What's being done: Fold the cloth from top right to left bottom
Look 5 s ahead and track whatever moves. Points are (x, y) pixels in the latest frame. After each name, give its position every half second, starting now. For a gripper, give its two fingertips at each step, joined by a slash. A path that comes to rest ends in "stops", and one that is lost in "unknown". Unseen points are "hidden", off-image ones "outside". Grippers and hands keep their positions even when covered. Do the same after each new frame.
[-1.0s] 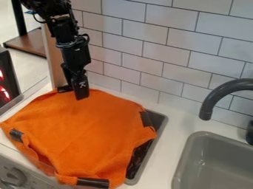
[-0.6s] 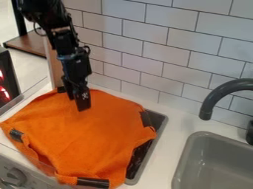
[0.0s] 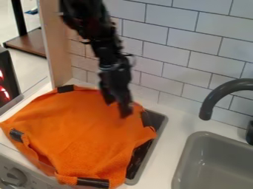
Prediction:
orange cloth: (80, 134) (80, 134) (80, 134) (81, 134) (83, 135) (88, 135) (93, 134) (86, 135) (79, 136) (76, 135) (75, 134)
black robot gripper: (109, 104)/(126, 116) (136, 106)/(156, 119) (141, 111)/(164, 124) (140, 118)/(162, 131) (142, 125)/(163, 136) (149, 127)/(161, 133) (153, 115)/(162, 121) (121, 113)/(130, 118) (89, 110)/(98, 114) (74, 118)/(81, 122) (68, 125)/(80, 131)

